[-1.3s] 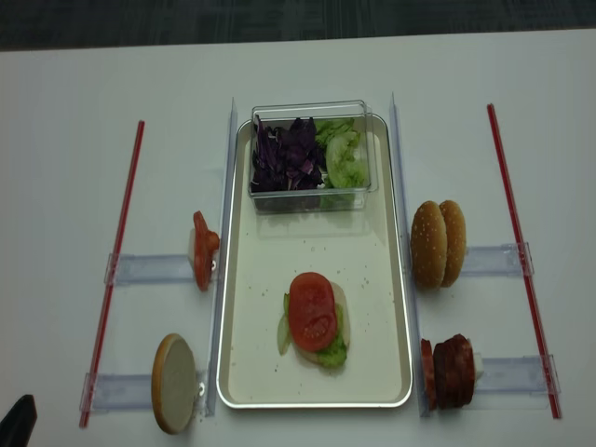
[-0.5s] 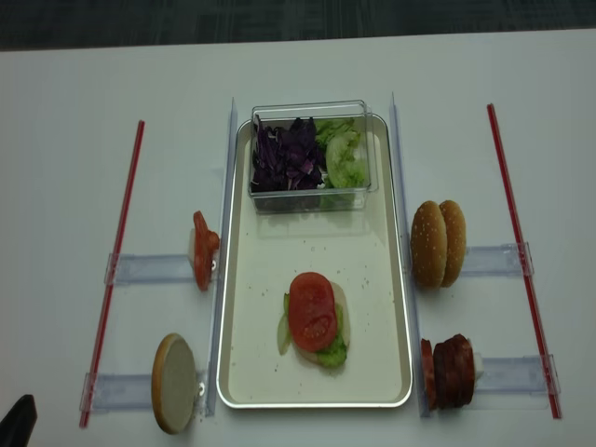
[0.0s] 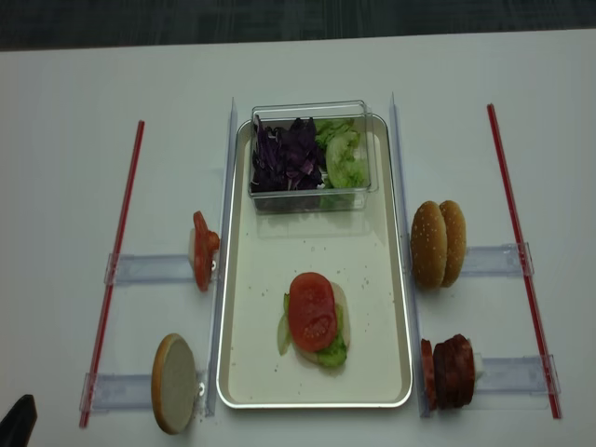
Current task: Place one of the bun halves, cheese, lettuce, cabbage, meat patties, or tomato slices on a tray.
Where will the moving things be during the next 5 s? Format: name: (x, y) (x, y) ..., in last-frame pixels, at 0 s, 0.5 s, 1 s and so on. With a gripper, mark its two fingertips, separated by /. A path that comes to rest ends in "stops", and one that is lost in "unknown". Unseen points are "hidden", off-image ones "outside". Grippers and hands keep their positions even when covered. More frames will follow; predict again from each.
robot's right gripper: outside outside outside outside outside (578, 351)/outside (551, 354)/outside (530, 365)/(584, 363) (505, 384)/(557, 379) (466, 387)/(517, 382) (449, 376)/(498, 373)

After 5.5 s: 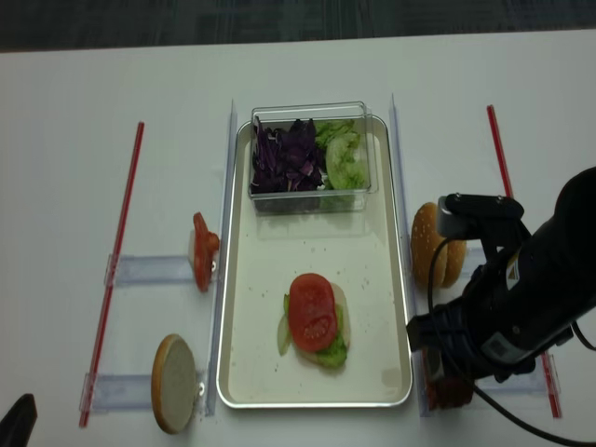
round pink meat slice: (428, 374) (428, 374) (428, 374) (429, 375) (431, 376) (434, 378) (437, 375) (438, 367) (438, 357) (431, 342) (405, 326)
robot's right gripper: (432, 367)/(478, 365) (403, 368)/(447, 363) (407, 358)/(450, 353) (411, 358)/(440, 355) (412, 362)/(440, 358) (428, 363)/(440, 361) (433, 358)/(443, 356) (436, 351)/(446, 349) (435, 345)/(444, 343) (423, 329)/(431, 327) (385, 304)/(392, 302)

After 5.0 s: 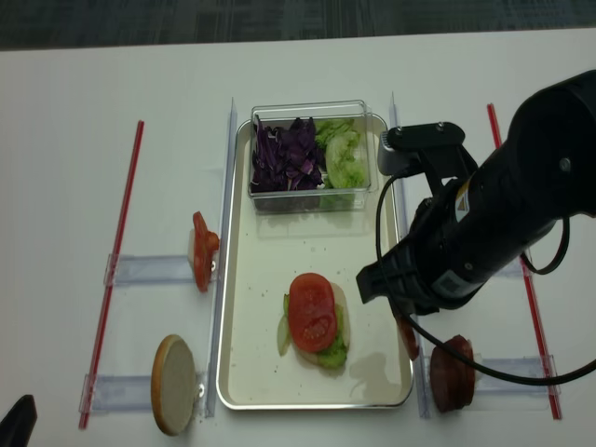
round pink meat slice: (406, 327) (388, 315) (370, 303) (353, 293) (328, 302) (307, 313) (304, 315) (307, 316) (311, 316) stops
robot's right gripper: (387, 305)/(394, 303) (364, 296)/(370, 295) (342, 308)/(348, 307) (336, 262)/(341, 262) (301, 262)/(305, 263) (283, 280)/(287, 281) (278, 291)/(282, 293) (292, 292)/(295, 293) (301, 284)/(305, 285) (294, 278)/(318, 282) (289, 271)/(322, 278)

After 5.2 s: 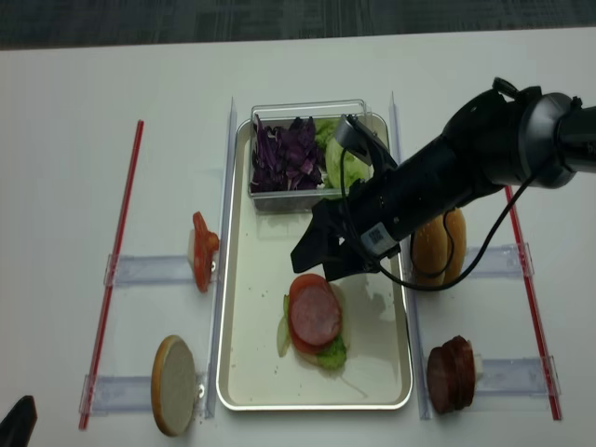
robot's right gripper: (278, 265)/(310, 273) (269, 267)/(300, 274) (284, 277)/(318, 283) (301, 269)/(339, 271) (360, 268)/(396, 262) (432, 253)/(472, 242) (453, 249)/(493, 236) (463, 247)/(503, 233) (483, 234)/(526, 224) (531, 208)/(578, 201) (582, 197)/outside

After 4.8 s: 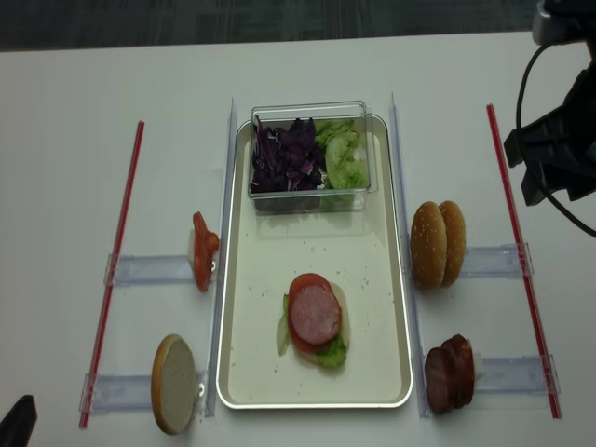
robot's right gripper: (564, 200)/outside outside outside outside outside outside outside outside outside outside outside

